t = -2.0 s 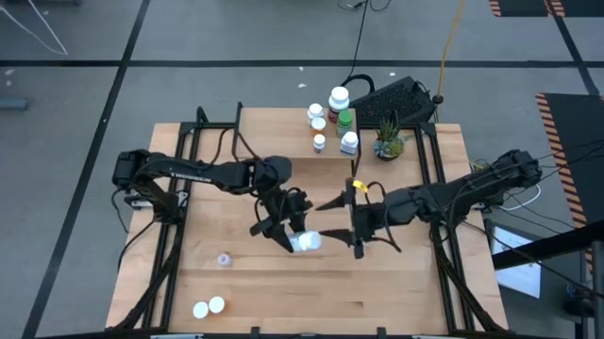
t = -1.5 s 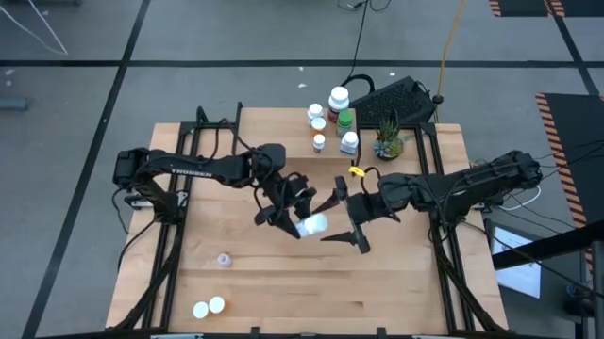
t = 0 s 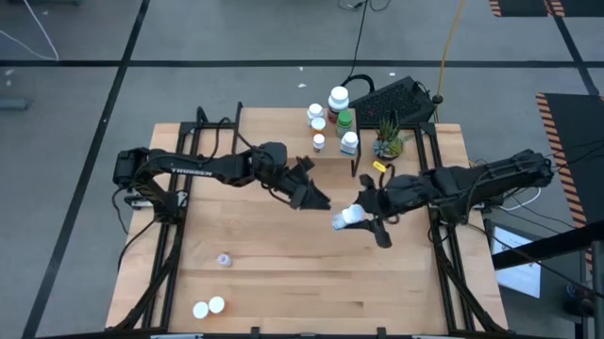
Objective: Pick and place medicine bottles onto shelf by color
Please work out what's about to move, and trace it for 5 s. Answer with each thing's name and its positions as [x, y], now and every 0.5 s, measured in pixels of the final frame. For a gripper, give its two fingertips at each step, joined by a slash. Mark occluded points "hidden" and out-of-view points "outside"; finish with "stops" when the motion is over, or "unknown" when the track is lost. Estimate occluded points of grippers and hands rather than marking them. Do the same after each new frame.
white bottle with blue label: [347, 217] [341, 215] [335, 214] [332, 215] [328, 216] [324, 196] [319, 177] [295, 135] [288, 117] stops
robot's left gripper: [330, 202]/[330, 209] [338, 197]/[337, 213] [336, 197]/[338, 221] [337, 202]/[337, 218] [336, 206]/[336, 222] [337, 205]/[336, 217] [328, 175]/[328, 187] [294, 122]/[296, 134] [290, 105]/[292, 116] [290, 103]/[292, 114] [283, 90]/[287, 109]
robot's right gripper: [344, 225]/[342, 214] [338, 225]/[338, 215] [331, 222]/[331, 212] [330, 226]/[330, 217] [327, 226]/[327, 216] [327, 223]/[327, 211] [337, 205]/[340, 184] [336, 205]/[340, 186] [336, 206]/[343, 190] [335, 196]/[345, 182] [327, 194]/[336, 179]

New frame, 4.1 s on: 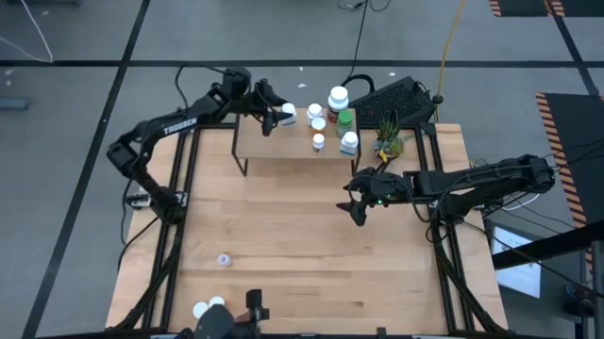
robot's left gripper: [291, 105]/[292, 115] [290, 102]/[292, 115] [278, 88]/[283, 109] [238, 170]/[242, 191] [216, 231]/[224, 252] [215, 246]/[229, 261] [220, 252]/[231, 263] [221, 256]/[227, 261] [240, 222]/[245, 229] [265, 149]/[270, 155] [278, 127]/[284, 133]
robot's right gripper: [336, 205]/[343, 189] [334, 195]/[343, 181] [322, 197]/[329, 181] [304, 217]/[306, 198] [286, 244]/[286, 224] [287, 248]/[286, 227] [288, 249]/[288, 229] [289, 251]/[288, 231] [296, 242]/[297, 222] [300, 216]/[306, 197] [305, 214]/[312, 197]

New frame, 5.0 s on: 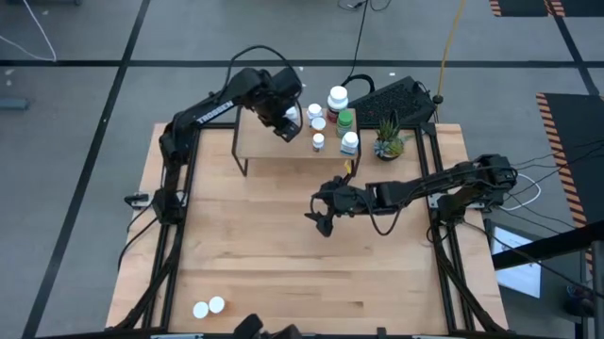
orange bottle with white cap: [219, 305] [219, 305] [219, 305] [219, 305] hidden [219, 305] [219, 305] [219, 305] hidden hidden [265, 184]
robot's left gripper: [278, 127]/[284, 133] [278, 122]/[289, 132] [258, 121]/[269, 132] [225, 227]/[233, 239] [223, 292]/[224, 308] [216, 289]/[218, 315] [220, 291]/[220, 320] [219, 291]/[220, 310] [223, 289]/[225, 304] [242, 248]/[244, 261] [264, 184]/[268, 195]
robot's right gripper: [305, 214]/[312, 197] [304, 208]/[313, 192] [304, 217]/[310, 201] [302, 217]/[307, 201] [303, 220]/[308, 203] [309, 228]/[314, 212] stops

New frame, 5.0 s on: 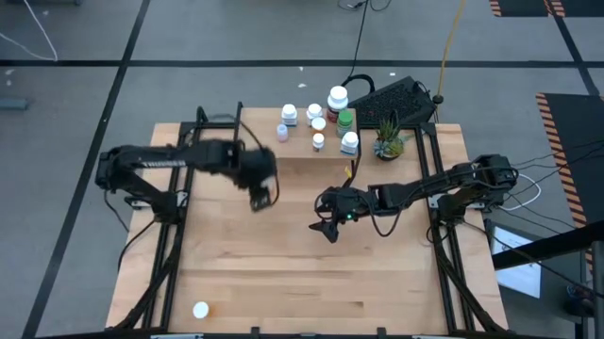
orange bottle with white cap: [265, 184] [273, 167] [281, 150] [286, 140] stops
orange bottle with white cap: [203, 310] [203, 310] [203, 310] [203, 310] [203, 310] [203, 310] hidden hidden hidden hidden [212, 252]
robot's left gripper: [264, 184]/[268, 195] [276, 137]/[283, 146] [283, 134]/[291, 145] [272, 133]/[282, 148] [233, 165]/[245, 179] [212, 250]/[221, 261] [190, 308]/[204, 315] [188, 306]/[210, 315] [195, 307]/[212, 314] [205, 303]/[218, 309] [209, 250]/[221, 257]
robot's right gripper: [309, 226]/[315, 211] [309, 219]/[316, 206] [309, 219]/[317, 207] [309, 221]/[317, 208] [309, 217]/[315, 202] [309, 217]/[314, 200] [306, 215]/[309, 197] stops

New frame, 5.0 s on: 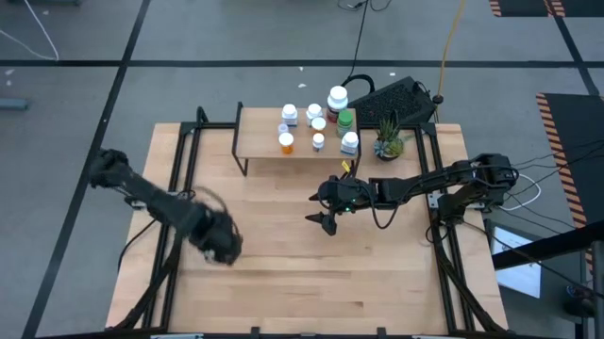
orange bottle with white cap: [212, 252] [227, 185] [241, 135] [249, 139] stops
robot's left gripper: [209, 250]/[221, 257] [226, 188]/[236, 195] [240, 132]/[250, 138] [244, 129]/[256, 138] [252, 106]/[265, 119] [266, 155]/[266, 159] [256, 196]/[256, 197] [246, 202]/[246, 203] [246, 210]/[246, 211] [242, 207]/[242, 207] [238, 212]/[238, 212]
robot's right gripper: [305, 217]/[309, 200] [304, 214]/[310, 198] [304, 211]/[311, 197] [304, 209]/[311, 196] [299, 215]/[302, 198] [330, 207]/[329, 201] [365, 191]/[365, 191] [381, 198]/[381, 198] [378, 201]/[378, 201] [376, 205]/[376, 205] [383, 212]/[383, 212]

